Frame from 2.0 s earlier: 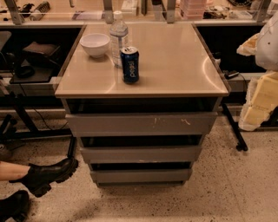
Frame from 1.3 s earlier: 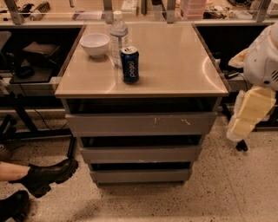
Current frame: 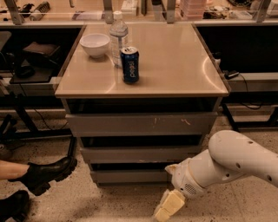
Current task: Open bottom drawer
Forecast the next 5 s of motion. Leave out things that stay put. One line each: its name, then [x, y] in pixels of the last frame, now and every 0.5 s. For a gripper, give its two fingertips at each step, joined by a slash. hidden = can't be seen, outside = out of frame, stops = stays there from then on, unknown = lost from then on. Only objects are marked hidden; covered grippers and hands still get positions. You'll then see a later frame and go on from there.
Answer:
robot gripper: [157, 219]/[166, 169] [153, 219]/[165, 169] [147, 217]/[162, 169] [145, 213]/[161, 167] [146, 208]/[162, 162] [147, 202]/[164, 157] [156, 191]/[175, 149] [160, 190]/[180, 148] [155, 193]/[176, 153] [140, 191]/[161, 158] [134, 192]/[156, 162]

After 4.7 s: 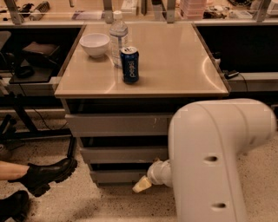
robot gripper: [135, 190]/[156, 159] [133, 193]/[155, 164] [132, 196]/[154, 169] [133, 193]/[153, 168] [133, 189]/[153, 167] [133, 188]/[153, 167] [132, 189]/[152, 167] [135, 184]/[151, 170] [140, 180]/[150, 172] [143, 179]/[150, 173] [144, 180]/[152, 173]

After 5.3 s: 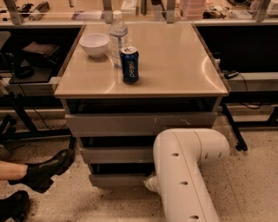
gray drawer: [141, 174] [141, 175] [141, 176] [141, 177] [141, 179] [141, 179] [141, 182] [141, 182] [141, 184] stops
robot gripper: [144, 181]/[153, 173] [145, 182]/[154, 174] [145, 184]/[154, 174] [145, 185]/[155, 176] [145, 188]/[155, 178] [145, 189]/[155, 180] [146, 193]/[156, 184] [146, 194]/[156, 185] [146, 197]/[156, 188] [146, 200]/[156, 190] [146, 202]/[155, 192]

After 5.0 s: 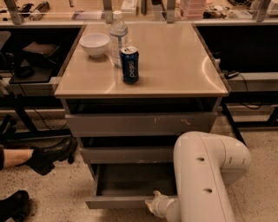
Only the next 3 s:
gray drawer: [141, 186] [140, 188] [141, 188] [142, 189] stops
robot gripper: [146, 202]/[155, 192] [145, 205]/[154, 195] [146, 206]/[155, 196] [147, 207]/[154, 200] [146, 209]/[152, 204] stops

